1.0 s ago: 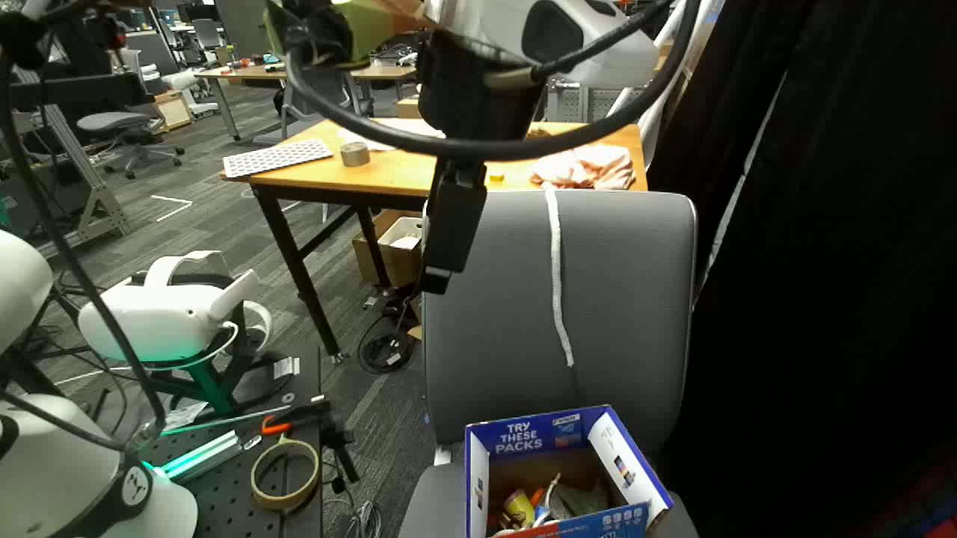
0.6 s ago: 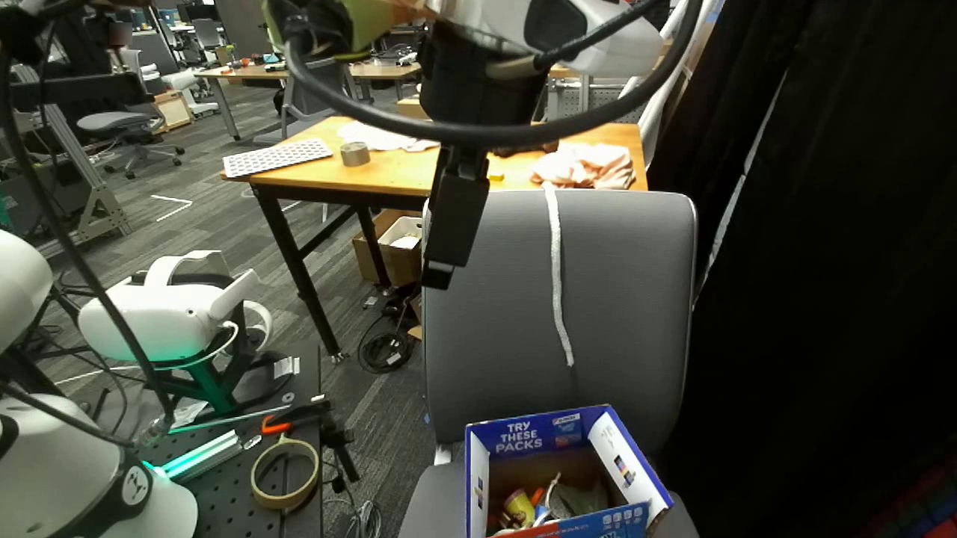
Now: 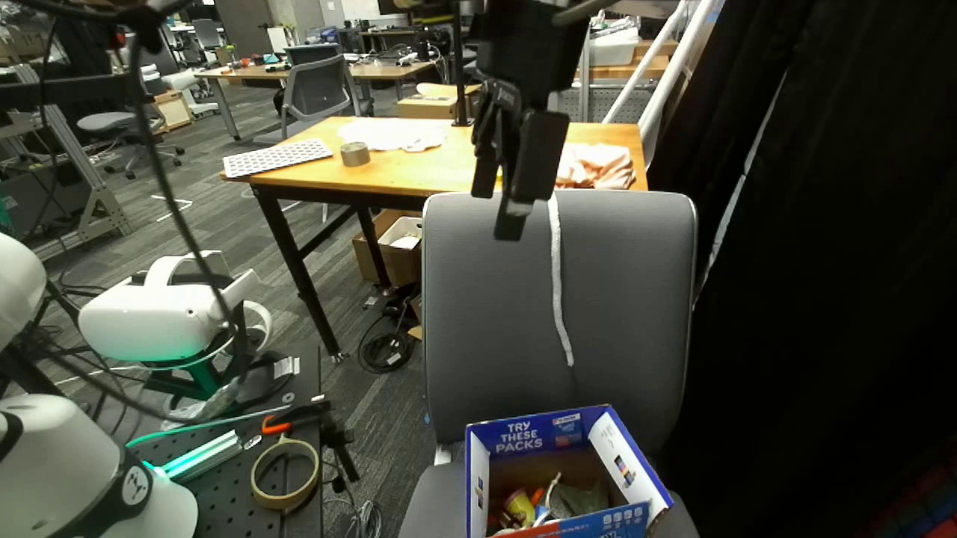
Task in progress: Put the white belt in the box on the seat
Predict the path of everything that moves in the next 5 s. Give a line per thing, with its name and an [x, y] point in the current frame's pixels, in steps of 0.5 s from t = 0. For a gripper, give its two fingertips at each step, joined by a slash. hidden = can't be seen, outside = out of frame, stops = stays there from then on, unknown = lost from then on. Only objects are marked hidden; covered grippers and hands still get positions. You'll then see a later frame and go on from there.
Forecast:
white belt: [558, 272] [558, 272] [558, 272] [558, 272] [558, 272] [561, 273] [569, 272] [583, 268] [631, 282] [640, 339] [588, 303]
grey office chair: [556, 359] [556, 359] [556, 359] [556, 359] [556, 359] [560, 359] [570, 361] [585, 363] stops
gripper: [504, 241]/[481, 201] [573, 193]/[522, 179] [595, 182]/[535, 177] [592, 199]/[533, 195] [574, 190]/[520, 187] [586, 207]/[534, 205] [575, 205]/[552, 205] [580, 201]/[572, 201] [646, 145]/[635, 146] [690, 286]/[675, 283] [600, 262]/[591, 257]

